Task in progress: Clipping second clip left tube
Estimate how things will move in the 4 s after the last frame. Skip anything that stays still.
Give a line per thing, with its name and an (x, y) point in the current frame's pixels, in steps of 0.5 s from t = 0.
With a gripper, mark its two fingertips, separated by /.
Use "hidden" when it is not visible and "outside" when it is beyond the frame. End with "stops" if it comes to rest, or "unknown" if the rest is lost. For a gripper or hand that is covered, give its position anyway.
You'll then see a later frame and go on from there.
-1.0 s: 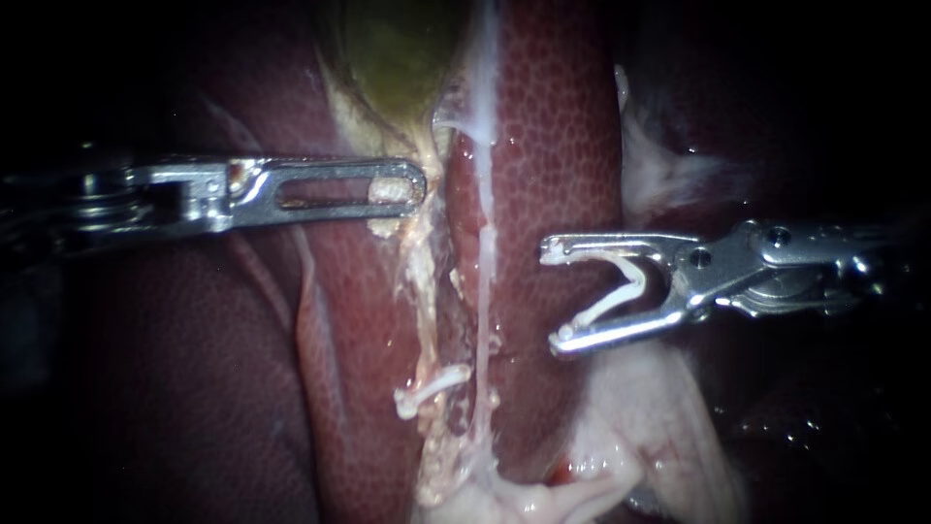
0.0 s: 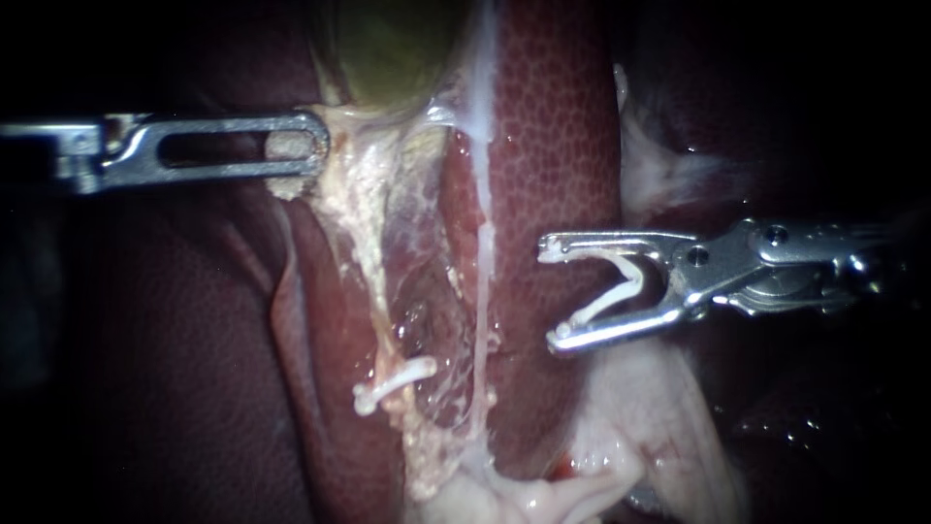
white plastic clip: (598, 282) (598, 282) (540, 311) (480, 332) (421, 353) (396, 374) (383, 387) (376, 391) (375, 388)
white plastic clip: (394, 383) (390, 384) (390, 384) (387, 386) (385, 388) (380, 391) (376, 391) (376, 395) (379, 397)
right gripper: (540, 246)/(548, 345) (538, 246)/(547, 345) (482, 277)/(490, 376) (431, 296)/(432, 393) (380, 316)/(374, 411) (349, 342)/(354, 433) (330, 357)/(341, 443) (324, 375)/(332, 433) (324, 388)/(328, 412)

